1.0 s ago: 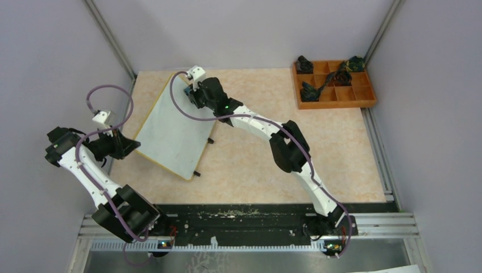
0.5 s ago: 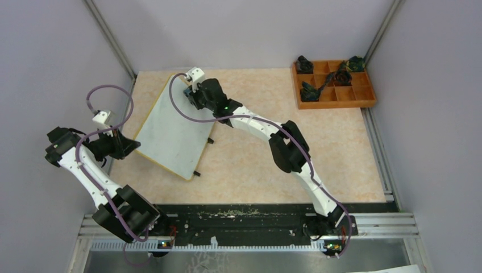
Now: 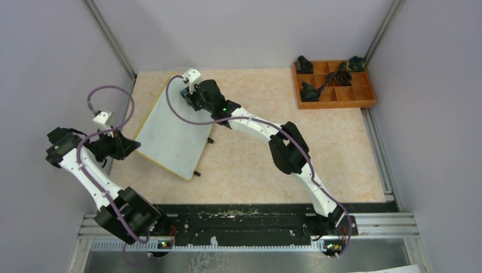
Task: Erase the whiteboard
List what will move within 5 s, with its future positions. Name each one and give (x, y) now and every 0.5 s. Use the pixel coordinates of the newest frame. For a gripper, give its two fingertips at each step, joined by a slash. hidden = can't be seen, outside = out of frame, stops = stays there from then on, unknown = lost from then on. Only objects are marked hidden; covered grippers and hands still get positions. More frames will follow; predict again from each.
blue eraser: (187, 95) (188, 93) (193, 97) (204, 107) hidden (278, 139) (282, 147) (285, 151) stops
robot's left gripper: (139, 143)/(140, 144) (139, 143)/(140, 144) (139, 143)/(140, 144) (139, 143)/(140, 143) (140, 144)/(141, 144) (141, 144)/(141, 144) (141, 146)/(144, 147) (140, 146)/(144, 147) (138, 144)/(146, 147) (137, 143)/(148, 147) (131, 135)/(143, 138)
robot's right gripper: (187, 99)/(188, 97) (186, 95)/(187, 94) (194, 102)/(195, 101) (205, 108)/(207, 107) (251, 98)/(253, 97) (278, 135)/(279, 135) (279, 149)/(283, 148) (273, 152)/(288, 148) (275, 155)/(289, 152) stops

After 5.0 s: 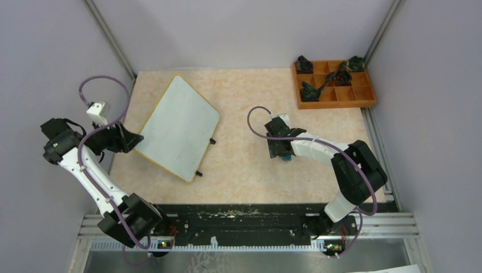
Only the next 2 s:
robot's left gripper: (131, 133)/(142, 136) (125, 123)/(136, 124) (117, 133)/(129, 131) (117, 152)/(130, 147) (119, 157)/(132, 151)
robot's right gripper: (276, 153)/(291, 151) (278, 150)/(293, 147) (286, 134)/(303, 134) (289, 139)/(308, 140) (290, 139)/(308, 140)

